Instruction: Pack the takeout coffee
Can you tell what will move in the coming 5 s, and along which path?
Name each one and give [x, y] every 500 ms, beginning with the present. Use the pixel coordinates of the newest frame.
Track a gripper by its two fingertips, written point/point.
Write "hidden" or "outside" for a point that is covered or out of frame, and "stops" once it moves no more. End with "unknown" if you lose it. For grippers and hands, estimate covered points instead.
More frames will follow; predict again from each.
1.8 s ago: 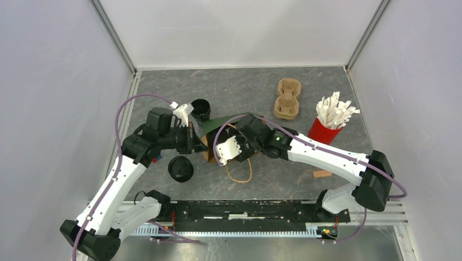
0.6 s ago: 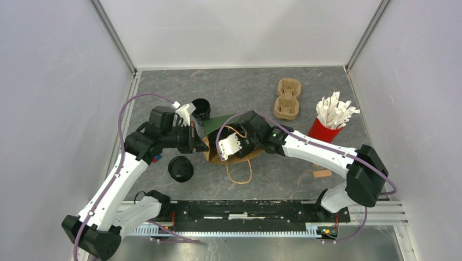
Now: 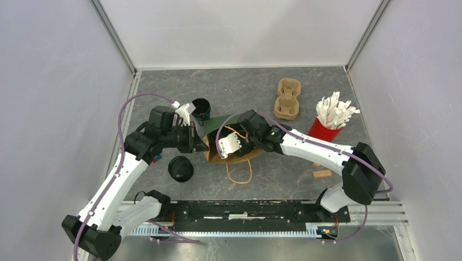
robot's right gripper: [246, 139]/[240, 123] [245, 138]/[240, 122] [246, 137]/[240, 121] [246, 138]/[239, 120] [247, 140]/[240, 120] [247, 139]/[242, 120] [245, 139]/[241, 124] [242, 134]/[241, 131] [244, 137]/[244, 136] [246, 135]/[246, 133] [247, 133]/[247, 132]

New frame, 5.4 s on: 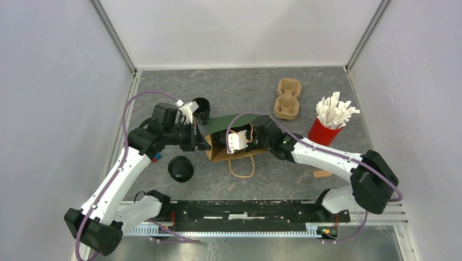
green paper bag: [236, 136] [236, 136] [237, 134] [236, 133] [234, 131] [232, 129] [229, 128] stops
robot's left gripper: [211, 148]/[211, 148] [211, 147]/[211, 147] [212, 145]/[212, 145] [212, 144]/[212, 144] [214, 140]/[214, 140] [215, 137]/[215, 137] [214, 132]/[214, 132] [211, 134]/[212, 134] [201, 129]/[210, 126] [187, 116]/[202, 114] [175, 118]/[193, 119]
robot's right gripper: [247, 132]/[247, 131] [248, 134]/[247, 133] [247, 134]/[246, 132] [245, 135]/[244, 133] [240, 131]/[240, 128] [237, 127]/[237, 121] [239, 113]/[241, 107] [248, 94]/[253, 84] [265, 97]/[283, 86] [288, 94]/[306, 87] [315, 104]/[323, 102]

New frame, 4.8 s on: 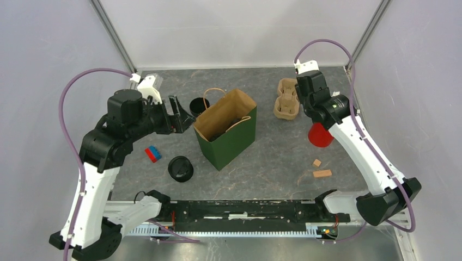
white wrapped straw: hidden hidden hidden hidden [334, 104] [328, 85] [286, 83] [247, 98] [231, 113] [223, 122] [224, 125]
robot's right gripper: [310, 101]/[321, 98] [320, 115]/[327, 113] [321, 116]/[327, 115] [326, 113]/[326, 113] [337, 95]/[337, 95] [351, 76]/[351, 76] [301, 65]/[301, 65] [263, 84]/[263, 84] [242, 95]/[242, 95] [231, 105]/[233, 103] [251, 89]/[259, 85]

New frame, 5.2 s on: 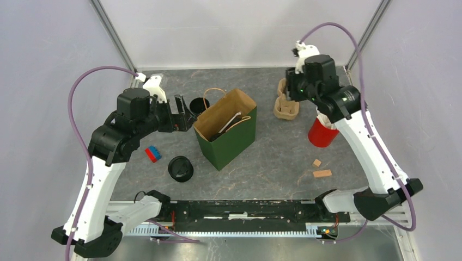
white wrapped straw: hidden hidden hidden hidden hidden hidden [321, 108] [310, 95] [295, 88] [270, 99] [246, 109]
robot's right gripper: [284, 90]/[293, 88] [308, 118]/[316, 116] [315, 115]/[323, 113] [316, 116]/[321, 115] [320, 116]/[320, 116] [324, 108]/[324, 108] [326, 103]/[326, 103] [324, 89]/[324, 89] [312, 76]/[312, 76] [289, 80]/[289, 80] [273, 93]/[273, 93]

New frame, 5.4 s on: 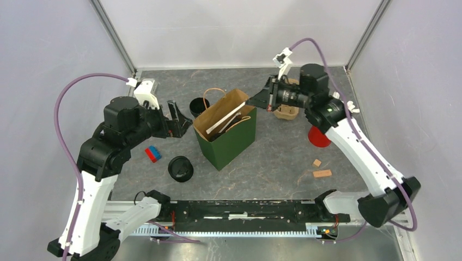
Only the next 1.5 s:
white wrapped straw: [227, 117] [222, 123] [223, 127] [224, 130]
robot's right gripper: [246, 101]/[246, 101] [237, 98]/[245, 95] [266, 85]/[288, 78] [287, 108]/[310, 104]

